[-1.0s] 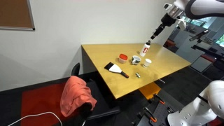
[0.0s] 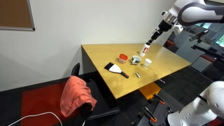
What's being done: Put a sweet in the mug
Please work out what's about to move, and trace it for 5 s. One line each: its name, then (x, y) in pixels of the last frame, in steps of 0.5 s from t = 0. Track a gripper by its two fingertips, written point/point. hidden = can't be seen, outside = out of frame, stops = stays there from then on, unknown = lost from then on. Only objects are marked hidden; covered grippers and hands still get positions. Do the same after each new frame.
gripper: (154, 39)/(150, 42) (152, 48)/(146, 50) (152, 58)/(145, 59) (152, 58)/(145, 59) (147, 63)/(141, 63) (144, 69)/(139, 69) (144, 72)/(138, 71) (144, 72)/(138, 71) (143, 72)/(137, 71) (140, 73)/(136, 72) (138, 73)/(136, 72)

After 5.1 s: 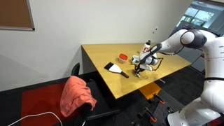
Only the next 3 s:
green wrapped sweet: (137, 74) (137, 74) (138, 67) (142, 58) (141, 57) (140, 58) (138, 59)
gripper: (138, 73)/(135, 72) (136, 72)/(136, 72) (139, 66)/(139, 66) (143, 56)/(143, 56) (143, 55)/(143, 55) (142, 55)/(142, 55) (140, 55)/(140, 55)

